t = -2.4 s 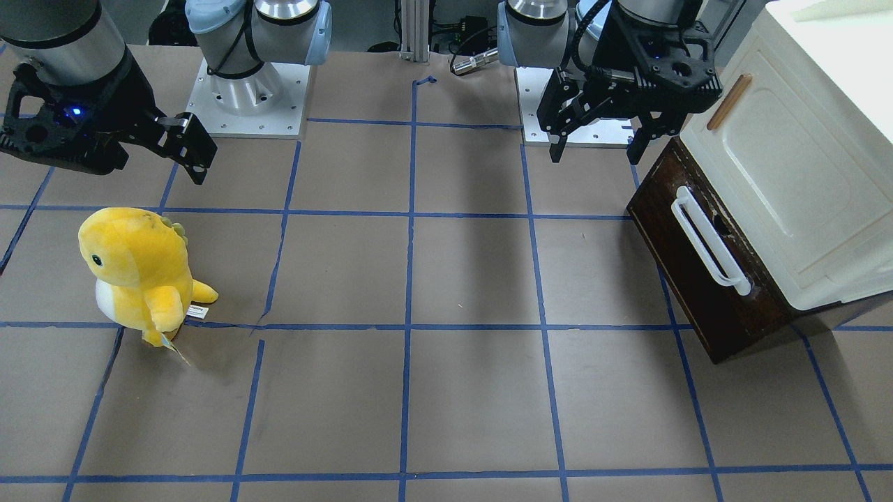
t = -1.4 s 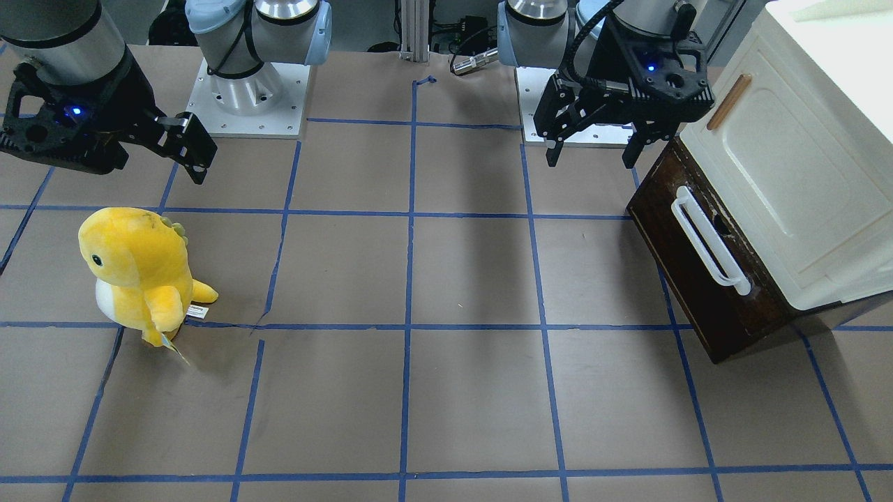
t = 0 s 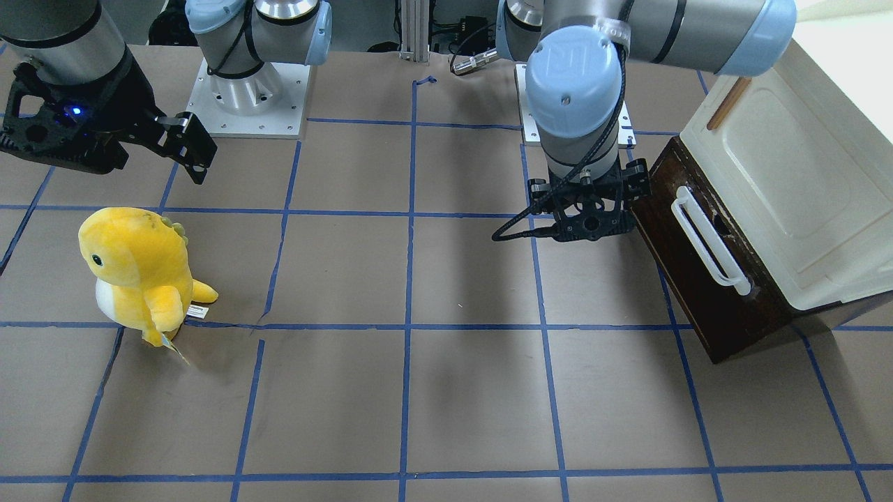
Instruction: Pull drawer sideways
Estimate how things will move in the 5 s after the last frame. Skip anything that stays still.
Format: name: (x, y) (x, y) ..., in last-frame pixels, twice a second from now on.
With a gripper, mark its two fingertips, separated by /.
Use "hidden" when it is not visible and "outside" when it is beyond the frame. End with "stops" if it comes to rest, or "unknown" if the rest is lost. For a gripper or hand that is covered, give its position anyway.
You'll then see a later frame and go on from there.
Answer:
robot's left gripper: (623, 204)/(561, 215) (653, 216)/(600, 230) (698, 226)/(650, 239) (719, 238)/(675, 246) (720, 240)/(688, 245) (723, 239)/(703, 242) (721, 242)/(708, 245) (719, 244)/(706, 247) (715, 246)/(703, 249) (711, 246)/(699, 249) (702, 248)/(690, 250)

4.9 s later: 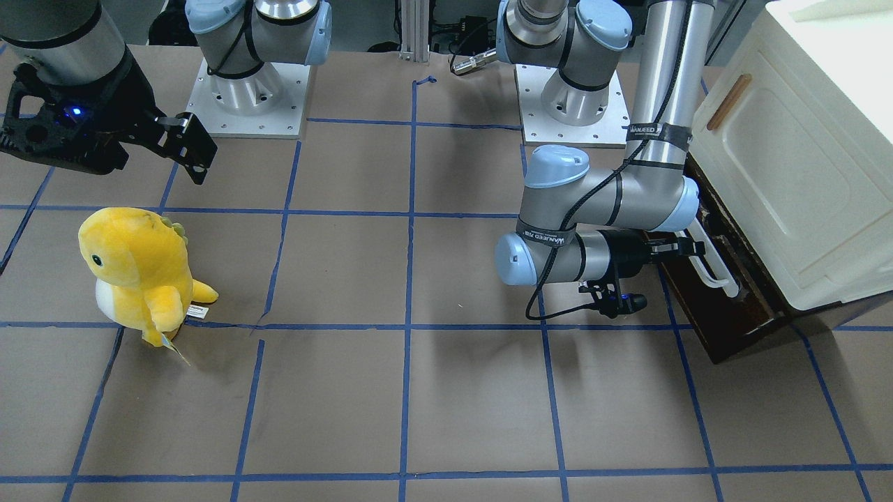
dark brown drawer with white handle: (717, 245) (712, 246) (706, 247) (702, 247) (699, 248) stops
robot's left gripper: (704, 247)/(692, 250) (690, 251)/(678, 253) (681, 252)/(670, 254) (670, 253)/(660, 255) (662, 254)/(652, 256) (661, 258)/(651, 260) (655, 259)/(645, 262) (650, 258)/(635, 262) (642, 245)/(600, 262) (609, 216)/(550, 231) (612, 163)/(542, 166)

